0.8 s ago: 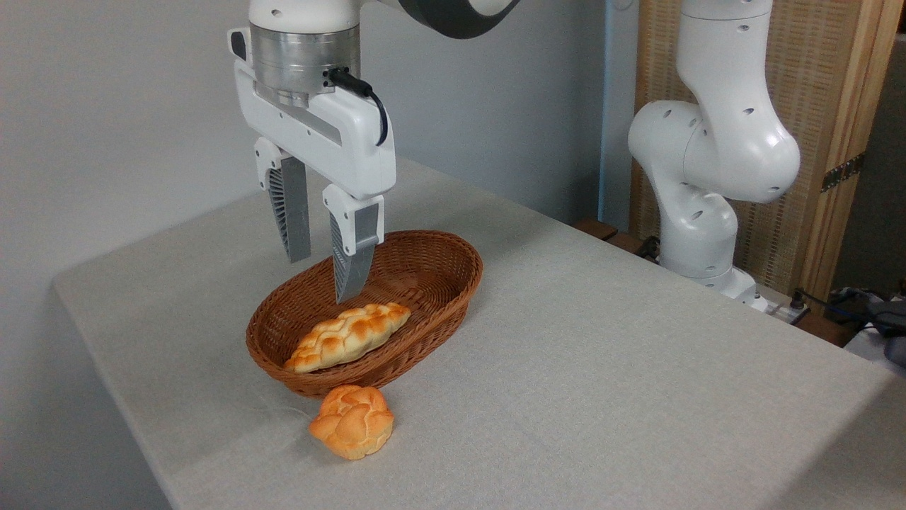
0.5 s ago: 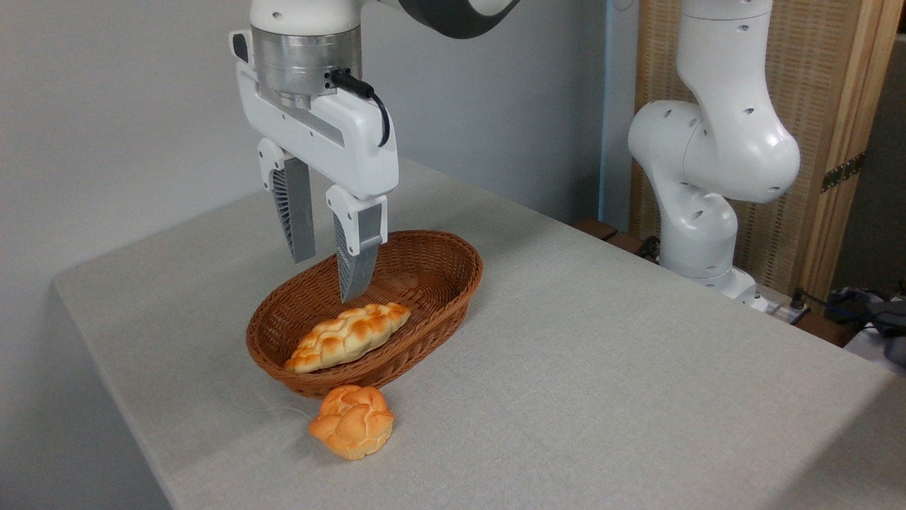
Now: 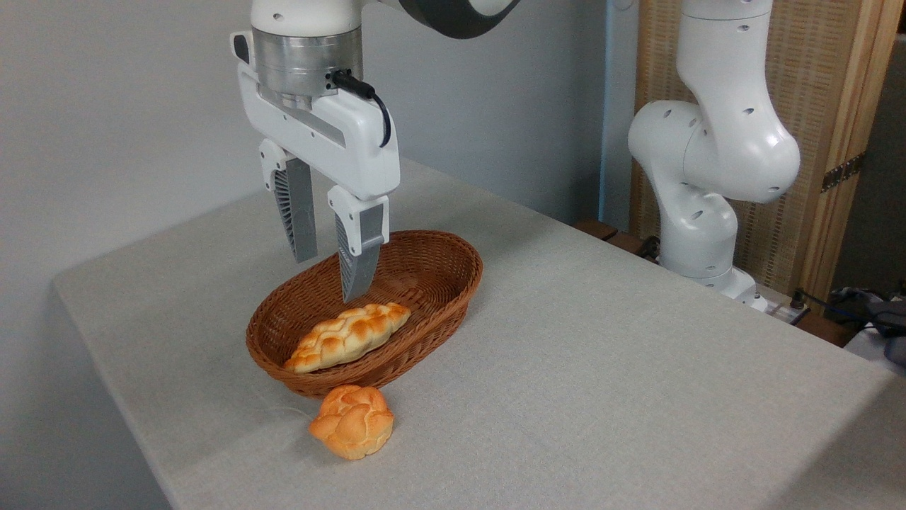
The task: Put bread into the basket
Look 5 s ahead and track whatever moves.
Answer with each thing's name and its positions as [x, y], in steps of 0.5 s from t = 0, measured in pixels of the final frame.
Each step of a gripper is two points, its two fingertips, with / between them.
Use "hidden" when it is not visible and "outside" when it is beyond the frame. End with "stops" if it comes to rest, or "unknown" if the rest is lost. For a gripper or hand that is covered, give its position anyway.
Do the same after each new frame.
robot gripper: [306, 261]/[351, 300] [311, 271]/[364, 307] [320, 288]/[385, 320] [330, 306]/[408, 333] [326, 395]/[415, 414] [302, 433]/[379, 455] [296, 428]/[364, 455] [327, 426]/[389, 455] [330, 426]/[386, 455] [338, 428]/[374, 449] [327, 426]/[363, 448]

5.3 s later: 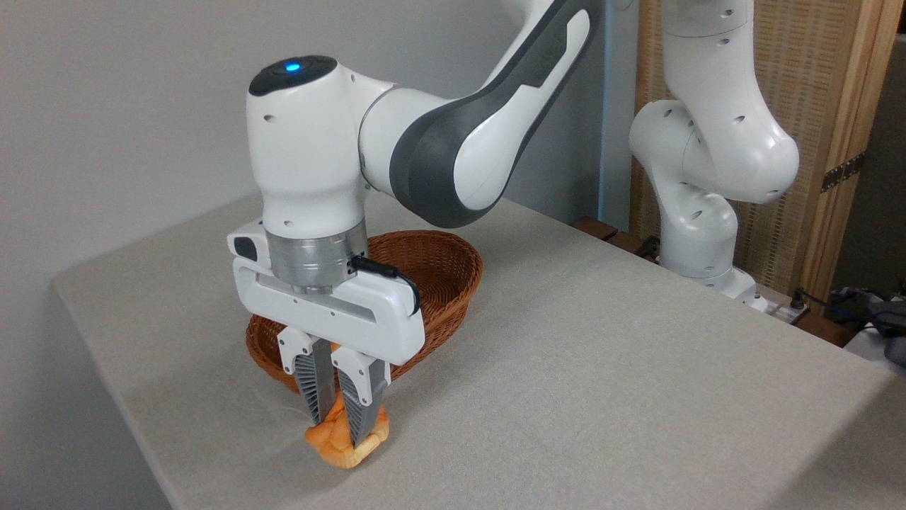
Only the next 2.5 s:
round orange bread roll: [348, 432] [320, 402] [289, 324] [304, 293] [315, 315] [317, 322]
robot gripper: [320, 425]/[357, 448] [294, 392]/[331, 416] [266, 315]/[300, 337] [280, 281]/[317, 308] [283, 279]/[322, 303] [265, 266]/[314, 299]

